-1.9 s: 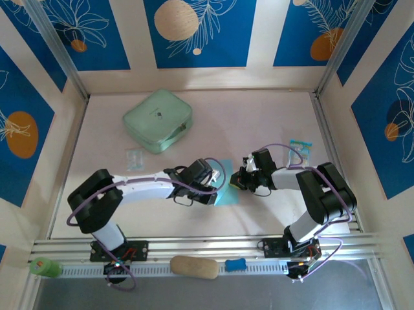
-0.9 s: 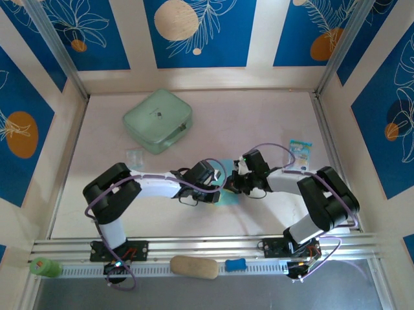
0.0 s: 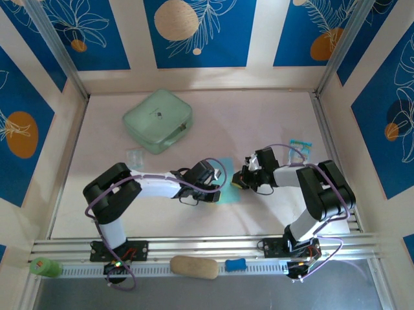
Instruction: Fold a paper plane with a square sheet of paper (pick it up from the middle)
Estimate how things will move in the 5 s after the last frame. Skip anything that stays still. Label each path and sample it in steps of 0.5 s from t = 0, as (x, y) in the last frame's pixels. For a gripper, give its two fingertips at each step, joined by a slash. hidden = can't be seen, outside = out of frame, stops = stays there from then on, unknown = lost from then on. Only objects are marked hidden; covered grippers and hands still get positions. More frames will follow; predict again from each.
robot's left gripper: (218, 198)/(218, 198) (218, 198)/(218, 198) (218, 198)/(218, 198) (217, 198)/(217, 198) (220, 185)/(221, 185) (218, 192)/(218, 192) stops
robot's right gripper: (232, 182)/(232, 182) (233, 177)/(233, 177) (235, 176)/(235, 176) (241, 172)/(244, 175) (241, 188)/(247, 193) (234, 196)/(241, 200) (232, 198)/(240, 202) (227, 195)/(234, 200) (227, 186)/(233, 191) (230, 184)/(234, 187) (230, 185)/(233, 188)

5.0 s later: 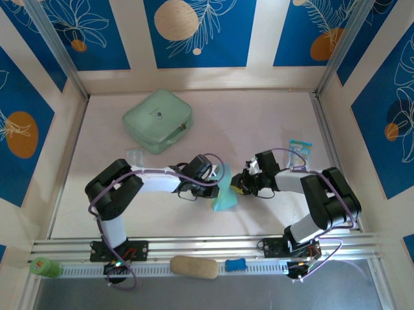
light blue paper: (223, 187) (223, 187) (228, 180) (224, 179) (221, 178) stops
robot's left gripper: (217, 195)/(217, 195) (217, 195)/(217, 195) (211, 182)/(215, 182) (185, 174)/(193, 174) (151, 175)/(162, 172) (152, 178)/(164, 175) (194, 182)/(200, 182) (203, 186)/(210, 184) (202, 187)/(209, 185) (206, 186)/(211, 185) (209, 186)/(213, 184)
robot's right gripper: (230, 185)/(233, 188) (230, 185)/(231, 185) (236, 178)/(236, 178) (252, 166)/(252, 166) (228, 170)/(229, 170) (207, 176)/(214, 175) (230, 183)/(231, 183) (227, 183)/(227, 183) stops

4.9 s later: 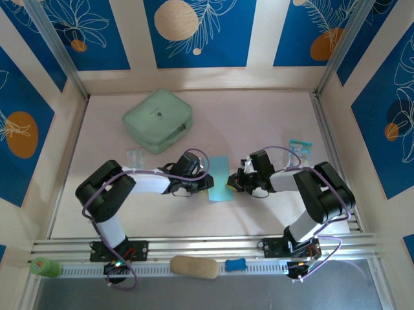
light blue paper: (219, 178) (219, 178) (218, 179) (216, 179) (213, 178) (213, 178) (213, 178) (212, 178) (211, 178) (209, 177) (208, 184)
robot's left gripper: (209, 186)/(213, 184) (209, 186)/(211, 185) (209, 185)/(209, 185) (207, 186)/(207, 186) (205, 185)/(205, 185) (206, 184)/(206, 184) (205, 185)/(205, 185) (205, 185)/(205, 185) (205, 185)/(205, 185) (194, 185)/(202, 180) (185, 177)/(193, 174)
robot's right gripper: (227, 184)/(227, 184) (227, 184)/(227, 184) (228, 182)/(234, 186) (220, 190)/(228, 188) (216, 196)/(224, 188) (211, 204)/(218, 194) (206, 202)/(213, 192) (208, 197)/(212, 192) (210, 194)/(211, 193) (211, 195)/(211, 195) (208, 200)/(209, 200)

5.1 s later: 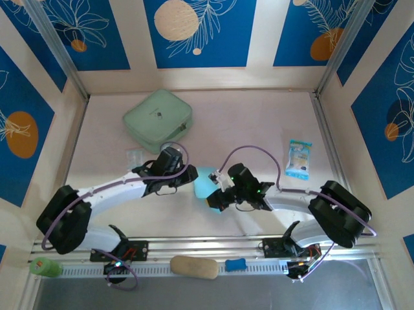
robot's left gripper: (188, 177)/(195, 174) (205, 176)/(207, 175) (205, 181)/(206, 181) (205, 181)/(206, 180) (205, 181)/(206, 180) (205, 181)/(206, 180) (205, 181)/(206, 180) (205, 180)/(207, 180) (201, 179)/(206, 177) (197, 183)/(198, 183) (205, 192)/(206, 192)
robot's right gripper: (206, 201)/(206, 201) (205, 204)/(205, 204) (208, 201)/(208, 200) (213, 196)/(213, 196) stops

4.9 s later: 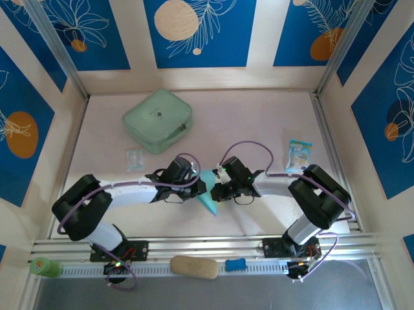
robot's right gripper: (213, 196)/(213, 196) (213, 196)/(213, 196) (213, 196)/(213, 196) (212, 189)/(217, 188) (207, 206)/(207, 206) (207, 208)/(207, 208) (215, 214)/(215, 214) (205, 206)/(205, 206) (215, 215)/(215, 215) (212, 205)/(212, 205) (213, 211)/(214, 211)

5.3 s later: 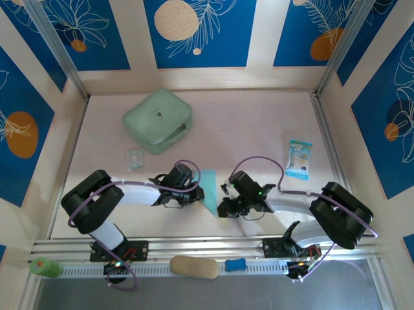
robot's left gripper: (202, 197)/(203, 197) (202, 197)/(203, 196) (205, 194)/(206, 194) (206, 198)/(206, 198) (199, 193)/(200, 193) (190, 190)/(191, 189) (192, 185)/(194, 184) (208, 196)/(208, 196) (205, 195)/(206, 195) (206, 190)/(207, 190) (206, 197)/(206, 197)
robot's right gripper: (219, 214)/(219, 214) (210, 207)/(210, 207) (213, 208)/(213, 208) (213, 207)/(213, 207) (213, 206)/(213, 206) (213, 206)/(213, 206) (214, 205)/(214, 205) (214, 204)/(214, 204) (212, 200)/(213, 200) stops

